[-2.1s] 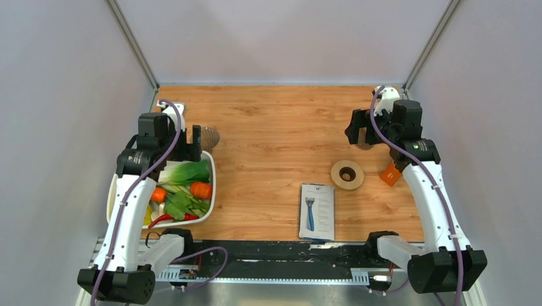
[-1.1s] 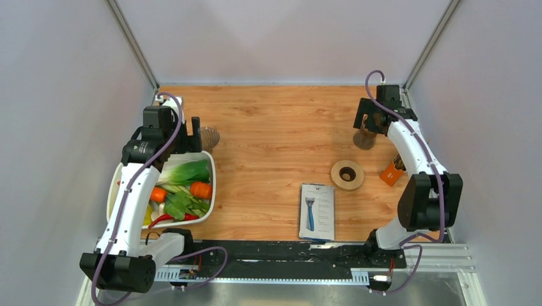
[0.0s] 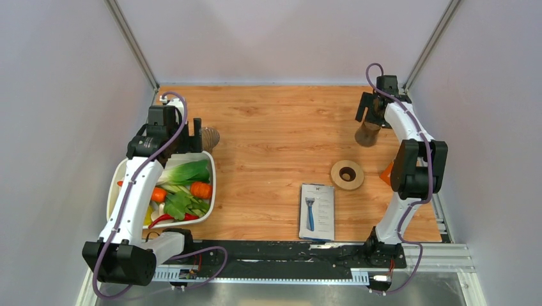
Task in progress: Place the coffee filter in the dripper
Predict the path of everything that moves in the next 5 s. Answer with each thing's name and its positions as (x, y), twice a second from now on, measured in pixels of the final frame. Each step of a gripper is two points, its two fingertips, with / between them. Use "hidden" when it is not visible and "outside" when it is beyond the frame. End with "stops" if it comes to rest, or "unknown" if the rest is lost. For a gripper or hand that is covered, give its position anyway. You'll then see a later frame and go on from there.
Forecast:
glass carafe: (368, 133) (357, 132) (331, 130) (289, 148) (281, 163) (277, 172) stops
robot's left gripper: (173, 145)/(199, 144) (173, 145)/(199, 145) (176, 146)/(201, 146) (182, 143)/(207, 145) (185, 144)/(209, 145) (187, 144)/(210, 145) (189, 144)/(212, 145) (192, 143)/(214, 146) (192, 143)/(214, 147) (193, 142)/(215, 145) (201, 139)/(221, 144)
robot's right gripper: (361, 121)/(382, 126) (354, 123)/(371, 123) (330, 125)/(343, 119) (292, 150)/(296, 135) (284, 171)/(281, 153) (284, 176)/(276, 160) (287, 179)/(274, 163) (288, 176)/(272, 157) (292, 162)/(280, 138) (346, 149)/(361, 134) (353, 168)/(370, 162)

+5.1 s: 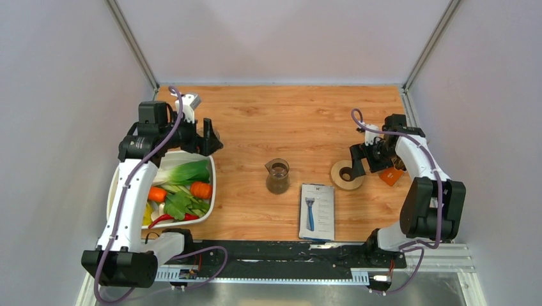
wooden ring holder: (347, 175) (347, 175) (347, 175) (347, 175) (348, 175) (347, 165) (321, 158) (282, 160) (280, 161) stops
robot's left gripper: (202, 139)/(222, 145) (250, 129)/(263, 135) (316, 145)/(325, 148) (330, 161)/(338, 162) (335, 167)/(340, 166) (339, 162)/(339, 162) (299, 112)/(299, 112) (266, 154)/(266, 154) stops
robot's right gripper: (352, 176)/(370, 171) (354, 180)/(372, 174) (356, 173)/(375, 165) (356, 174)/(375, 165) (356, 174)/(376, 165) (357, 168)/(376, 158) (356, 142)/(377, 130) (341, 154)/(358, 145) (335, 154)/(351, 146) stops

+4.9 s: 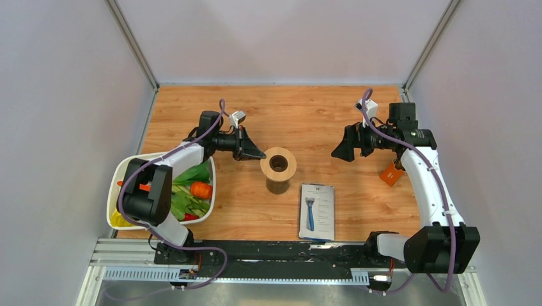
robot's left gripper: (264, 156)/(264, 156) (263, 158)/(264, 157) (260, 160)/(265, 155) (238, 145)/(246, 147) (238, 161)/(243, 170) (252, 162)/(257, 171) (257, 164)/(262, 173) (212, 133)/(226, 141) (181, 141)/(193, 138) (191, 141)/(195, 139) (197, 138)/(197, 138)
robot's right gripper: (333, 154)/(348, 145) (332, 154)/(348, 145) (332, 154)/(347, 146) (332, 155)/(347, 146) (333, 155)/(348, 146) (333, 155)/(348, 146) (333, 156)/(348, 147) (333, 156)/(348, 147) (334, 153)/(350, 144) (336, 140)/(354, 134) (330, 125)/(350, 121)

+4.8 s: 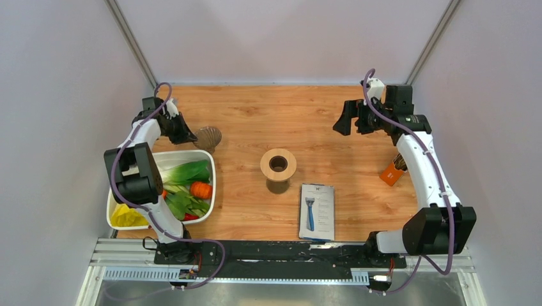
ribbed glass dripper: (207, 138) (222, 121) (264, 138) (278, 146) (278, 151) (278, 155) stops
robot's left gripper: (196, 139)/(196, 139) (208, 122)/(208, 122) (258, 131)/(258, 131) (268, 141)/(268, 141) (268, 146)/(268, 146) (267, 149)/(267, 149) stops
robot's right gripper: (334, 127)/(354, 124) (322, 113)/(340, 107) (302, 127)/(318, 119) (296, 145)/(305, 141) (293, 151)/(296, 150) stops

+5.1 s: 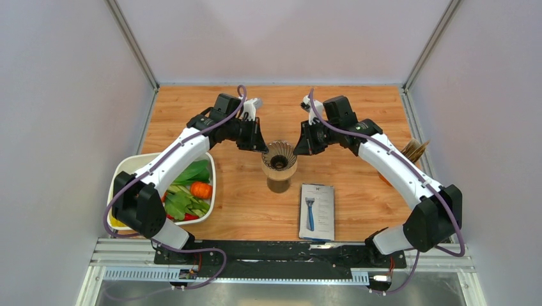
robot's left gripper: (268, 151)/(268, 151) (268, 151)/(268, 151) (266, 153)/(272, 153) (263, 151)/(276, 152) (251, 132)/(265, 134) (237, 121)/(252, 126) (238, 126)/(253, 131) stops
robot's right gripper: (295, 153)/(295, 153) (295, 153)/(296, 153) (293, 156)/(299, 153) (285, 153)/(302, 145) (288, 136)/(305, 126) (310, 119)/(333, 106) (390, 113)/(417, 116) (419, 122)/(435, 131) (414, 140)/(422, 146) (408, 151)/(413, 155) (410, 152)/(414, 154)

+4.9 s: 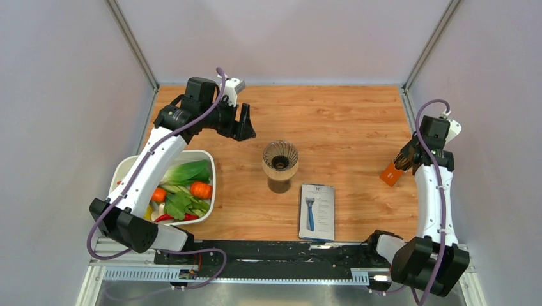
brown paper coffee filter: (409, 154) (409, 154) (409, 154) (409, 154) (409, 152) (410, 142) (402, 114) (349, 108) (333, 112) (323, 111) (323, 112)
robot's left gripper: (240, 129)/(255, 135) (240, 129)/(255, 135) (240, 129)/(255, 135) (241, 129)/(256, 135) (241, 129)/(256, 135) (242, 128)/(257, 134) (242, 119)/(258, 126) (257, 112)/(266, 124) (282, 116)/(286, 130) (300, 114)/(302, 128) (306, 121)/(306, 121)
robot's right gripper: (409, 151)/(413, 154) (410, 154)/(413, 156) (409, 154)/(411, 156) (409, 156)/(409, 156) (411, 150)/(411, 150) (417, 136)/(417, 136) (405, 118)/(405, 118) (366, 117)/(366, 117) (353, 121)/(353, 121) (345, 118)/(345, 118) (343, 119)/(343, 119)

